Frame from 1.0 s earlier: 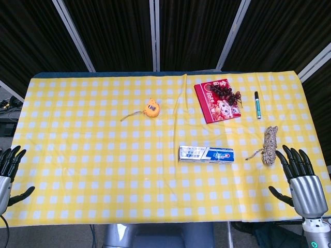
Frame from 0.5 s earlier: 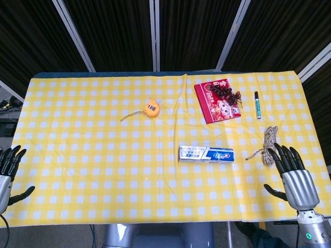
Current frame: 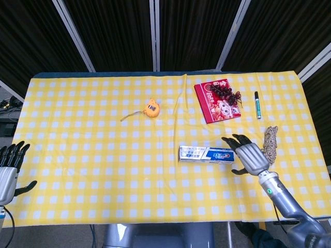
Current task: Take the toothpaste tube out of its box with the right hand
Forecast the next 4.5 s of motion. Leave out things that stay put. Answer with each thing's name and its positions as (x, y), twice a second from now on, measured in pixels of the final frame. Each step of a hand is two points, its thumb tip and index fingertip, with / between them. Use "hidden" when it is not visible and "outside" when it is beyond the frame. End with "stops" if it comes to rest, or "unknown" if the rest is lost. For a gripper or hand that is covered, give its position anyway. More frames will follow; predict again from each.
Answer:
blue and white toothpaste box: (206, 154) (206, 154) (205, 153) (207, 145) (219, 129) (229, 112) (226, 120) (199, 149) (187, 163) (185, 165)
toothpaste tube with white cap: hidden hidden hidden hidden hidden (207, 118) (164, 124) (157, 123) stops
right robot hand: (232, 171)/(222, 138) (213, 164)/(203, 139) (209, 160)/(203, 143) (210, 153)/(204, 136) (222, 138)/(209, 126) (232, 121)/(207, 126) (229, 126)/(206, 128) (201, 155)/(188, 145) (199, 161)/(187, 145) (247, 167)/(239, 138)

